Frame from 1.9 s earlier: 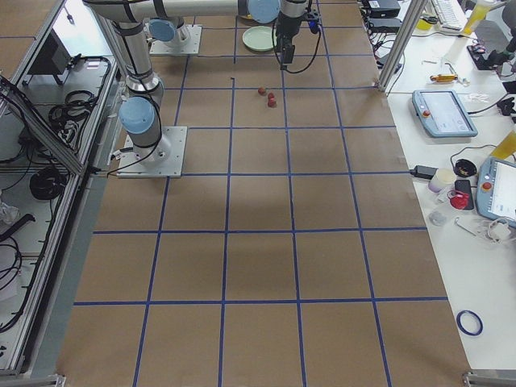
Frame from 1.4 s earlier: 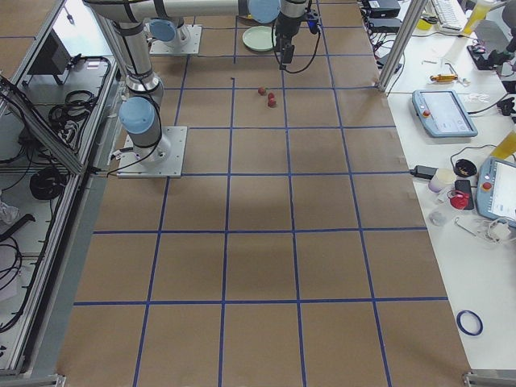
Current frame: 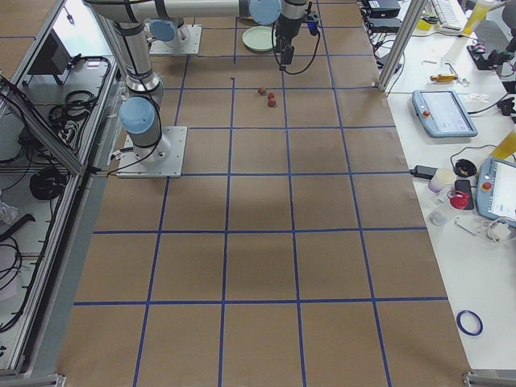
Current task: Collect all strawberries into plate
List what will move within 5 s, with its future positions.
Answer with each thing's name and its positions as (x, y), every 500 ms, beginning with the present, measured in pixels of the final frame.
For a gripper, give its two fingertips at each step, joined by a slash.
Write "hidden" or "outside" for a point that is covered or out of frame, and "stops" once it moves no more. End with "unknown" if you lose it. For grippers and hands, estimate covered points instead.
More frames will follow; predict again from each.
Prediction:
robot's left gripper: outside/(269, 3) outside/(269, 4) outside/(269, 5) outside/(269, 6) outside/(269, 8) (269, 1)/(267, 11) (269, 2)/(267, 12) (268, 4)/(266, 14) stops
robot's right gripper: (277, 54)/(281, 70) (277, 54)/(281, 70) (276, 55)/(281, 71) (278, 60)/(282, 76) (277, 70)/(282, 86) (276, 83)/(281, 98) (278, 88)/(278, 102) (278, 90)/(270, 102) (276, 96)/(265, 105) (277, 99)/(266, 107) (273, 101)/(267, 104)

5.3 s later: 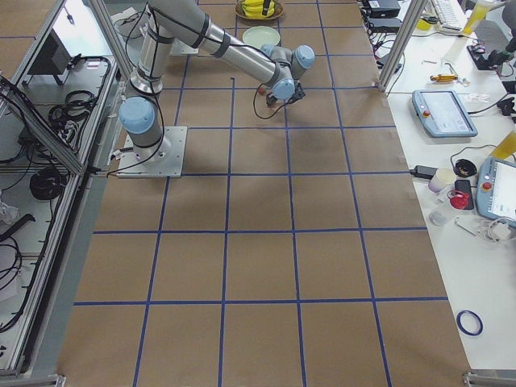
red strawberry: (272, 103) (275, 87) (278, 70) (276, 65) (270, 70) (264, 76) stops
robot's left gripper: (266, 5)/(264, 15) (267, 3)/(266, 13) outside/(271, 8) outside/(273, 6) outside/(273, 8) (269, 2)/(270, 12) (268, 3)/(269, 13) stops
robot's right gripper: (274, 100)/(269, 103) (287, 88)/(282, 92) (287, 65)/(283, 69) (275, 59)/(273, 64) (267, 68)/(266, 73) (264, 72)/(262, 78) (266, 67)/(263, 78) (273, 57)/(266, 70) (279, 72)/(268, 82) (278, 91)/(267, 99) (283, 91)/(269, 98)

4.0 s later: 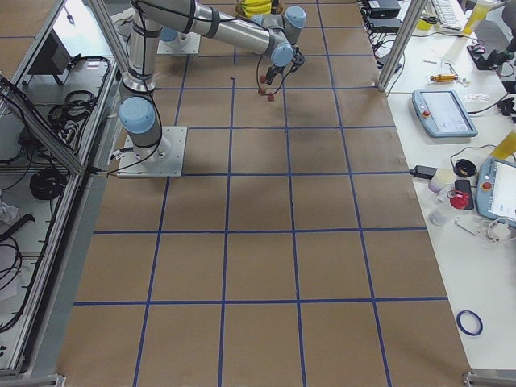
red strawberry: (271, 97) (271, 97) (271, 97) (271, 97) (271, 97) (271, 97) (271, 97) (271, 97) (271, 97) (272, 95) (278, 83)
robot's right gripper: (279, 73)/(268, 83) (278, 91)/(266, 99) (283, 90)/(269, 98) (279, 87)/(266, 95) (279, 88)/(268, 95) (279, 91)/(269, 97) (276, 91)/(267, 97) (277, 89)/(265, 97) (276, 91)/(265, 98) (272, 95)/(268, 98) (280, 86)/(276, 89)

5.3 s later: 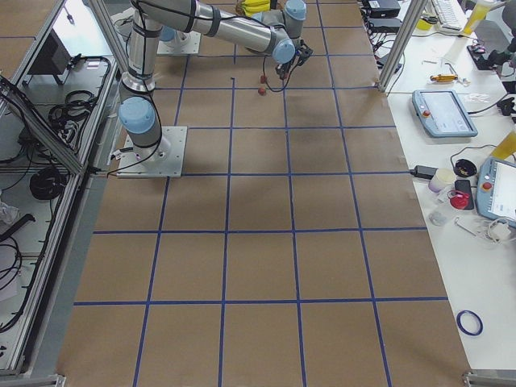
red strawberry: (281, 77) (275, 74) (268, 71) (263, 69) (262, 70) (262, 70) (262, 70) (262, 70) hidden hidden hidden
robot's right gripper: (285, 75)/(281, 79) (274, 61)/(272, 66) (266, 62)/(265, 67) (263, 67)/(262, 71) (263, 59)/(261, 72) (268, 47)/(266, 61) (270, 60)/(275, 73) (269, 74)/(278, 86) (263, 78)/(271, 91) (259, 80)/(267, 93) (257, 84)/(263, 95)

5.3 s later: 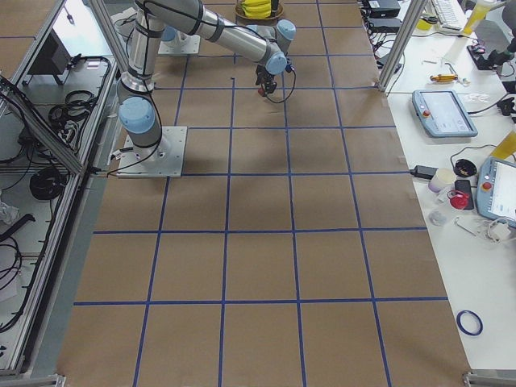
red strawberry: (262, 91) (263, 90) (265, 88) (271, 72) (268, 63) (260, 57) (259, 59) stops
robot's left gripper: (272, 7)/(272, 17) (272, 7)/(272, 17) (273, 6)/(273, 17) (273, 5)/(273, 16) outside/(275, 9) outside/(276, 8) outside/(276, 9) outside/(276, 9) outside/(276, 8) (276, 4)/(277, 13) (271, 17)/(271, 28)
robot's right gripper: (257, 85)/(263, 96) (260, 88)/(264, 95) (265, 85)/(267, 90) (272, 70)/(275, 74) (266, 55)/(268, 59) (258, 56)/(261, 60) (256, 56)/(258, 61) (256, 51)/(262, 62) (263, 42)/(271, 54) (275, 43)/(282, 57) (282, 56)/(288, 71)

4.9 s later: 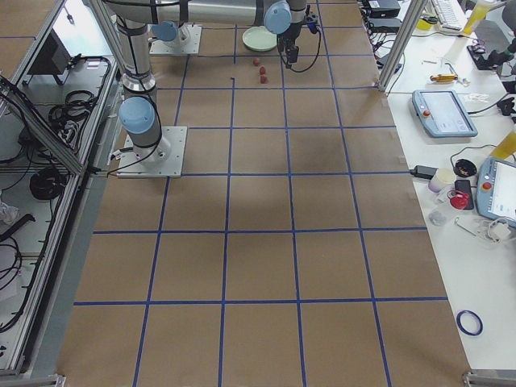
robot's left gripper: (273, 13)/(273, 23) (265, 30)/(266, 40) (259, 45)/(260, 55) (257, 55)/(259, 63) (255, 60)/(256, 65) (261, 52)/(261, 55) (266, 29)/(265, 33) (266, 31)/(265, 36) (271, 26)/(269, 36) (273, 33)/(273, 44) (266, 50)/(270, 60)
robot's right gripper: (281, 53)/(288, 69) (281, 58)/(287, 73) (280, 59)/(286, 75) (278, 61)/(284, 76) stops

